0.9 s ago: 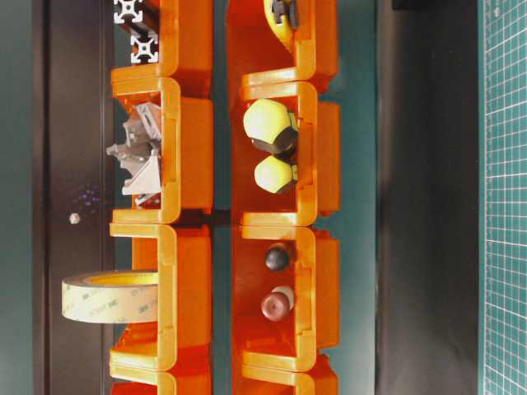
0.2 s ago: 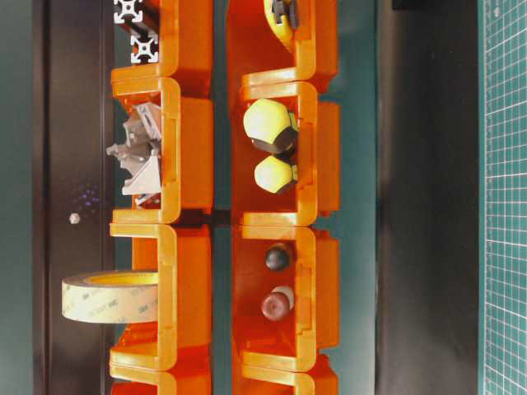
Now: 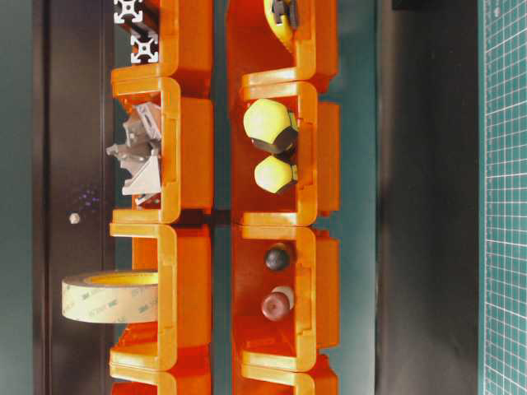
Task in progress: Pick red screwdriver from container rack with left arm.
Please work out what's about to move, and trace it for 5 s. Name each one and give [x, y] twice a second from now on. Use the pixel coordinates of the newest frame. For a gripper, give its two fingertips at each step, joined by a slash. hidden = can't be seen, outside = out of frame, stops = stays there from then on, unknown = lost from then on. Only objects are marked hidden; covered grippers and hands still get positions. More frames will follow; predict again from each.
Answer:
red and white screwdriver: [278, 303] [278, 303] [278, 303] [278, 303] [278, 303] [278, 303] [278, 303] [278, 302] [266, 300] [198, 303] [58, 342]
black robot gripper: outside [25, 385]/[34, 387] [156, 373]/[164, 379] [185, 340]/[193, 345] [214, 308]/[221, 312] [231, 295]/[255, 300] [241, 295]/[294, 301] [252, 296]/[318, 301] [252, 296]/[287, 297] [204, 293]/[242, 291] outside

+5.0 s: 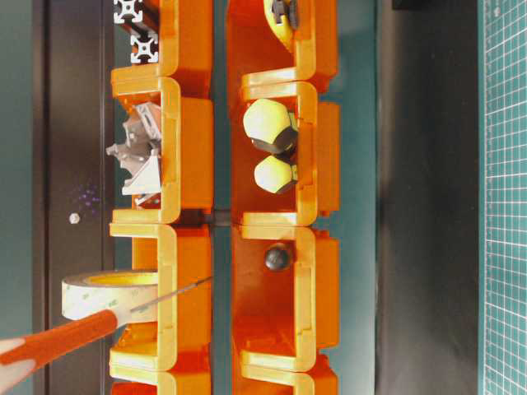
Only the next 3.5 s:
red and white screwdriver: [58, 342] [84, 328] [307, 330] [348, 277] [390, 223] [472, 169] [520, 137] [522, 135]
black robot gripper: outside outside [269, 331]/[317, 362] [312, 277]/[355, 305] [355, 223]/[393, 249] [369, 212]/[458, 263] [278, 250]/[352, 293] [145, 309]/[158, 323]

